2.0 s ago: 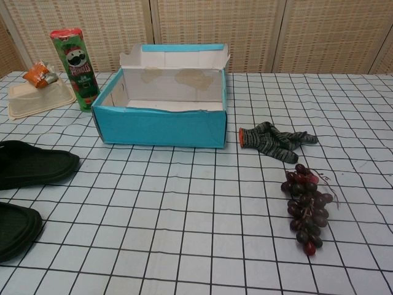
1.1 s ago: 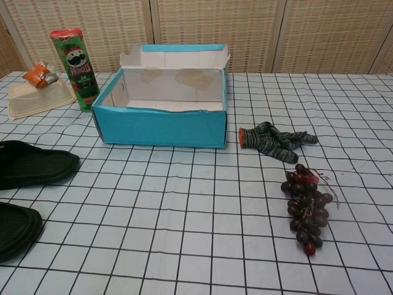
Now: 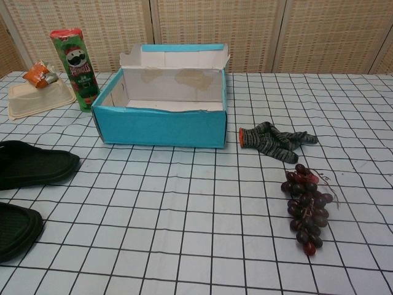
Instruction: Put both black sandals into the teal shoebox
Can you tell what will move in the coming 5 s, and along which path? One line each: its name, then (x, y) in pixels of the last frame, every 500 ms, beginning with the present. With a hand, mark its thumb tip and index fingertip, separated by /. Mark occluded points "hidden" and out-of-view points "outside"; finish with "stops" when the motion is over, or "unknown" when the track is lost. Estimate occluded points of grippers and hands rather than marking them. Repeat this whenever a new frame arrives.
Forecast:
black sandal: (15, 230) (15, 230) (18, 220) (12, 211) (13, 177) (36, 118) (90, 58) (154, 42) (171, 60) (172, 75) (171, 80)
left robot hand: outside outside outside outside outside outside (50, 61)/(79, 30) (126, 43)/(141, 19) (148, 63)/(160, 40) (152, 77)/(163, 55) (150, 82)/(162, 62)
right robot hand: outside outside outside outside outside outside outside outside outside (342, 147)/(308, 85) (263, 104)/(237, 58)

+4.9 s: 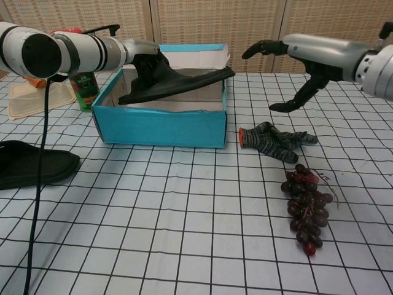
black sandal: (171, 81) (173, 77) (167, 75) (165, 76) (164, 78) (162, 77) (165, 69) (164, 69) (161, 67) (175, 61) (172, 55)
left robot hand: (150, 84)/(161, 63) (152, 77)/(165, 58) (146, 75)/(159, 55) (144, 76)/(158, 57) (142, 77)/(160, 59) (142, 77)/(166, 63) (152, 63)/(166, 45) (148, 62)/(158, 44) (145, 61)/(152, 43) (127, 52)/(144, 20) (120, 48)/(137, 16)
right robot hand: (270, 108)/(243, 57) (235, 92)/(214, 59) (221, 91)/(206, 66) (217, 92)/(205, 68) (207, 86)/(206, 71) (205, 85)/(203, 71) (209, 82)/(208, 67) (209, 77)/(208, 62) (210, 75)/(210, 60) (222, 77)/(220, 61) (211, 74)/(210, 58)

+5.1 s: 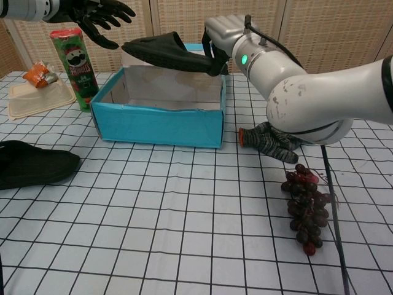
black sandal: (172, 54) (165, 52) (169, 73) (170, 88) (171, 87) stops
teal shoebox: (163, 101) (163, 101) (163, 101) (164, 101) (166, 100) (171, 99) stops
left robot hand: (119, 47)/(135, 15) (104, 47)/(120, 17) (104, 51)/(120, 22) (102, 61)/(119, 33) (99, 63)/(117, 34) (95, 64)/(112, 36) (91, 56)/(111, 26) (36, 67)/(60, 34) (0, 117)/(12, 81) (0, 163)/(9, 127) (0, 171)/(13, 140)
right robot hand: (209, 74)/(208, 57) (209, 69)/(203, 49) (208, 79)/(200, 61) (204, 88)/(196, 75) (210, 84)/(202, 72) (219, 85)/(206, 61) (222, 82)/(210, 52) (287, 111)/(266, 56) (367, 151)/(341, 76) (391, 142)/(376, 66) (392, 147)/(372, 72)

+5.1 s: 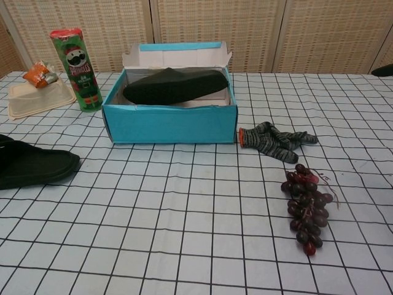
black sandal: (174, 87) (174, 87) (174, 87) (174, 87) (174, 87) (174, 87) (174, 87) (174, 87) (174, 87) (173, 86) (166, 91)
black sandal: (29, 164) (29, 162) (27, 145) (26, 119) (46, 46) (132, 22) (179, 41) (195, 57) (193, 69) (180, 77) (172, 85)
teal shoebox: (171, 99) (171, 99) (171, 99) (171, 99) (171, 99) (171, 99) (171, 99) (171, 99) (171, 99) (169, 97) (163, 93)
left robot hand: (0, 172)/(14, 141) (0, 169)/(14, 140) outside outside (13, 62)/(23, 30) (94, 39)/(119, 7) (137, 53)/(164, 21) (154, 70)/(184, 37) (152, 80)/(185, 50) (147, 89)/(175, 59) (145, 101)/(171, 71)
right robot hand: (392, 147)/(372, 73) (392, 153)/(373, 80) (392, 159)/(376, 86) (392, 164)/(384, 91) (392, 172)/(381, 99) (392, 180)/(389, 108) (392, 189)/(387, 119) (392, 194)/(386, 124) (392, 196)/(384, 126) (392, 197)/(382, 127) (392, 199)/(381, 130)

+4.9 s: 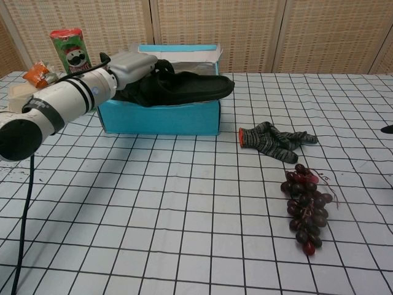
black sandal: (166, 91) (164, 89) (163, 90) (162, 91) (161, 92) (160, 95) (157, 97) (166, 98) (172, 97) (172, 97) (165, 99)
black sandal: (172, 88) (169, 67) (153, 69) (155, 84) (157, 95) (158, 100) (156, 103) (166, 100) (174, 98) (174, 98) (165, 101)
teal shoebox: (163, 93) (162, 92) (161, 92) (161, 92) (161, 93) (159, 94) (156, 96) (165, 97) (171, 97) (171, 97) (163, 98)
left robot hand: (146, 104)/(171, 74) (140, 81)/(166, 50) (124, 80)/(149, 51) (129, 98)/(152, 68) (131, 111)/(156, 83) (129, 117)/(155, 93) (125, 119)/(150, 98) (134, 112)/(156, 87) (146, 100)/(161, 73) (154, 104)/(169, 93) (148, 122)/(166, 104)
right robot hand: (392, 199)/(381, 130) (392, 200)/(380, 131) (392, 201)/(379, 132) (392, 201)/(379, 132) (392, 202)/(376, 132) (392, 203)/(374, 134) (392, 204)/(373, 135) (392, 202)/(375, 132) stops

